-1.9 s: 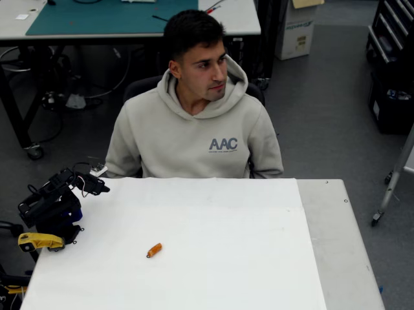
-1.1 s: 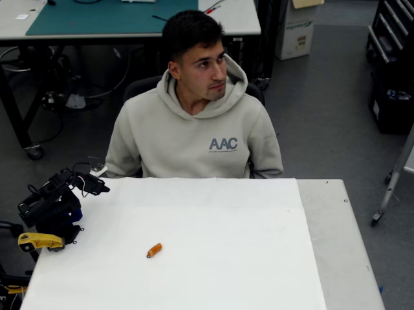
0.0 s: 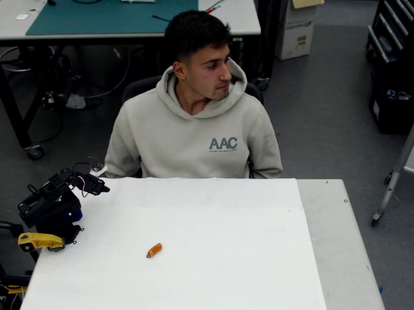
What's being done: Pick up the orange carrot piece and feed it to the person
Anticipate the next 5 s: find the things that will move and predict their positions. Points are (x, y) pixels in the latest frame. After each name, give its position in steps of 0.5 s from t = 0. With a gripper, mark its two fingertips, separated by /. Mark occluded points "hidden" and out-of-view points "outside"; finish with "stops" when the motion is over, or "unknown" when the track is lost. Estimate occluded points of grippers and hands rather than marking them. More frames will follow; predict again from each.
gripper: (110, 191)/(110, 191) (110, 191)/(110, 191) (110, 191)/(110, 191) (110, 191)/(110, 191) (110, 189)/(110, 189) (124, 191)/(124, 191) (142, 207)/(142, 207) (148, 224)/(148, 224) (150, 240)/(150, 240) (150, 246)/(150, 246) (150, 246)/(150, 246)

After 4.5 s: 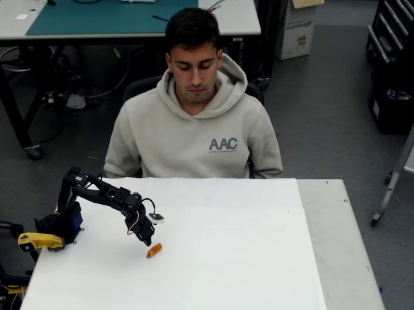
orange carrot piece: (155, 250) (155, 250) (155, 250) (155, 250) (155, 250) (155, 250) (156, 250) (167, 215) (180, 182) (193, 152) (193, 135)
gripper: (150, 246)/(150, 246) (150, 246)/(150, 246) (150, 247)/(154, 255) (150, 247)/(155, 255) (154, 253)/(158, 261) (151, 257)/(153, 260) (155, 252)/(157, 255) (168, 218)/(170, 220) (185, 174)/(187, 174) (196, 154)/(197, 154) (193, 136)/(194, 135)

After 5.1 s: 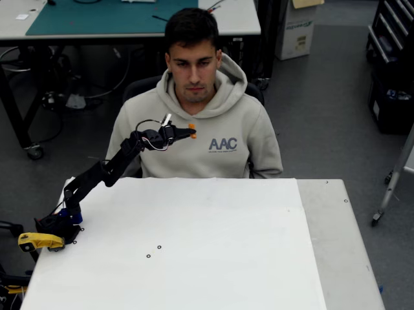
orange carrot piece: (193, 131) (189, 110) (184, 104) (184, 104) (184, 103) (184, 102) (185, 100) stops
gripper: (195, 132)/(196, 131) (192, 110)/(192, 108) (188, 104)/(186, 102) (188, 104)/(186, 102) (188, 104)/(187, 102) (187, 102)/(185, 100) (189, 105)/(185, 99) (195, 111)/(192, 108) (194, 112)/(194, 112) (202, 128)/(202, 128) (181, 126)/(181, 126)

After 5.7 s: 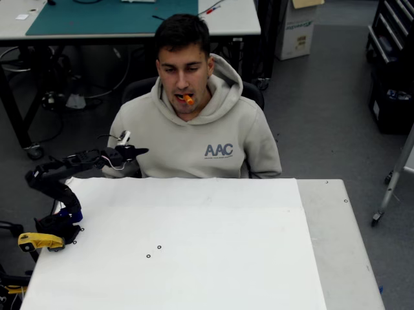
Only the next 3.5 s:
gripper: (150, 149)/(150, 149) (129, 166)/(129, 166) (110, 187)/(111, 187) (109, 183)/(109, 183) stops

